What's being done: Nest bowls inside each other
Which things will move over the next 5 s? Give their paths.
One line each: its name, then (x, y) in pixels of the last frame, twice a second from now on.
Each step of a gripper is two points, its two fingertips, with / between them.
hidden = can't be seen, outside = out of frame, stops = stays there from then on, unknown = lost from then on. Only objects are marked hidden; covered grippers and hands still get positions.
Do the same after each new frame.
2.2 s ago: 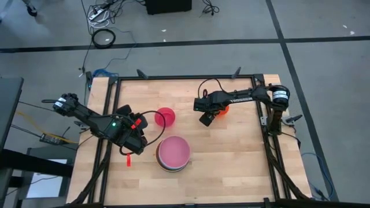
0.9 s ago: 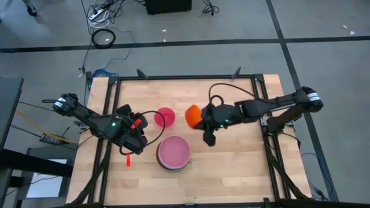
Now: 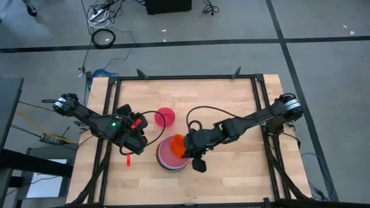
orange bowl: (180, 146) (177, 149) (174, 151) stops
small hot pink bowl: (165, 117) (165, 117) (165, 117) (165, 117) (165, 117) (165, 117) (165, 117) (165, 117) (165, 117) (163, 116) (162, 105)
robot's left gripper: (139, 117)/(143, 124) (139, 117)/(143, 124) (139, 116)/(142, 123) (144, 113)/(143, 121) (150, 116)/(147, 122) (157, 119)/(154, 124) (154, 120)/(151, 125) (159, 119)/(156, 124) (161, 122)/(158, 126) (159, 125)/(159, 125) (159, 116)/(159, 116)
robot's right gripper: (182, 157)/(182, 157) (182, 159)/(182, 157) (183, 159)/(183, 153) (198, 134)/(199, 128) (200, 133)/(201, 128) (197, 131)/(199, 125) stops

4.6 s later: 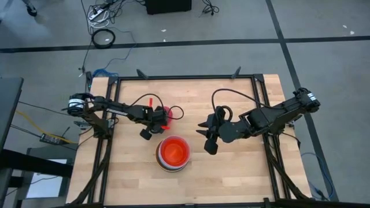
small hot pink bowl: (162, 116) (162, 104) (164, 103) (170, 128) (176, 140) (176, 147) (176, 148) stops
robot's left gripper: (159, 125)/(159, 125) (159, 112)/(159, 112) (162, 115)/(162, 116) (166, 142)/(166, 142) (169, 154)/(169, 154) (168, 160)/(168, 160) (170, 160)/(170, 161) (171, 158)/(169, 161) (171, 158)/(169, 162) (172, 160)/(170, 164) (172, 164)/(170, 168)
robot's right gripper: (197, 131)/(198, 126) (197, 131)/(199, 126) (200, 130)/(201, 126) (205, 127)/(206, 123) (205, 130)/(207, 126) (205, 131)/(207, 127) (206, 133)/(207, 129) stops

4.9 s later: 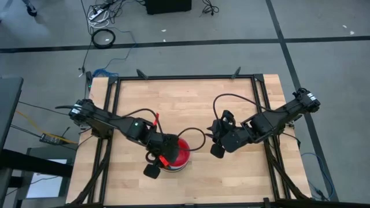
robot's left gripper: (173, 164)/(170, 168) (173, 164)/(170, 168) (173, 167)/(171, 170) (173, 159)/(172, 162) (175, 160)/(173, 164) (164, 133)/(163, 137) (155, 118)/(154, 123) (155, 140)/(152, 144) (137, 140)/(132, 144) (123, 134)/(119, 139) (124, 136)/(120, 141)
robot's right gripper: (206, 134)/(207, 130) (206, 135)/(208, 130) (207, 136)/(208, 131) (207, 137)/(208, 132) (207, 137)/(208, 132) (216, 126)/(218, 122) (224, 122)/(226, 119) (202, 141)/(202, 135) (220, 119)/(218, 113) (239, 108)/(237, 103) (241, 113)/(240, 108)

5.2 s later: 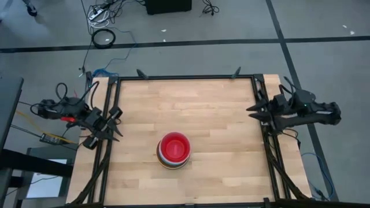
robot's left gripper: (123, 137)/(119, 141) (125, 140)/(122, 144) (134, 141)/(132, 145) (136, 142)/(134, 146) (141, 141)/(139, 145) (144, 134)/(142, 138) (146, 124)/(146, 128) (146, 120)/(146, 124) stops
robot's right gripper: (247, 115)/(245, 110) (245, 121)/(244, 117) (238, 125)/(237, 121) (237, 124)/(235, 120) (234, 127)/(233, 123) (232, 125)/(231, 121) (231, 117)/(231, 113) stops

